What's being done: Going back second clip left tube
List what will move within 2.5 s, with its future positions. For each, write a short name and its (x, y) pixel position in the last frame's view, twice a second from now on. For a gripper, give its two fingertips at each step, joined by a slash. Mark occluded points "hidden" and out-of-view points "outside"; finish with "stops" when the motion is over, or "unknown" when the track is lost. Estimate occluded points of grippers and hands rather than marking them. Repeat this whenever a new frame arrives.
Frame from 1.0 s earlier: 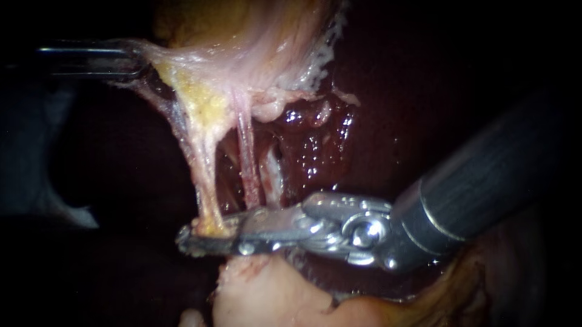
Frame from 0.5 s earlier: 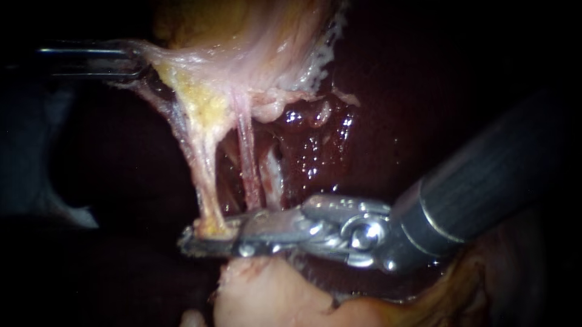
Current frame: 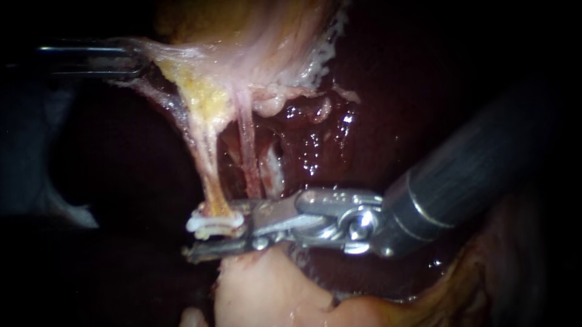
white surgical clip: (215, 222) (216, 216) (215, 215) (216, 216) (235, 221) (238, 222)
gallbladder with attached tubes: (235, 63) (235, 63) (235, 64) (237, 64) (258, 71) (262, 73)
left gripper: (149, 60)/(147, 71) (149, 60)/(147, 71) (149, 60)/(147, 71) (154, 62)/(152, 73) (188, 81)/(187, 92) (196, 84)/(195, 95)
right gripper: (199, 210)/(185, 253) (236, 189)/(226, 238) (318, 171)/(316, 229) (355, 158)/(355, 217) stops

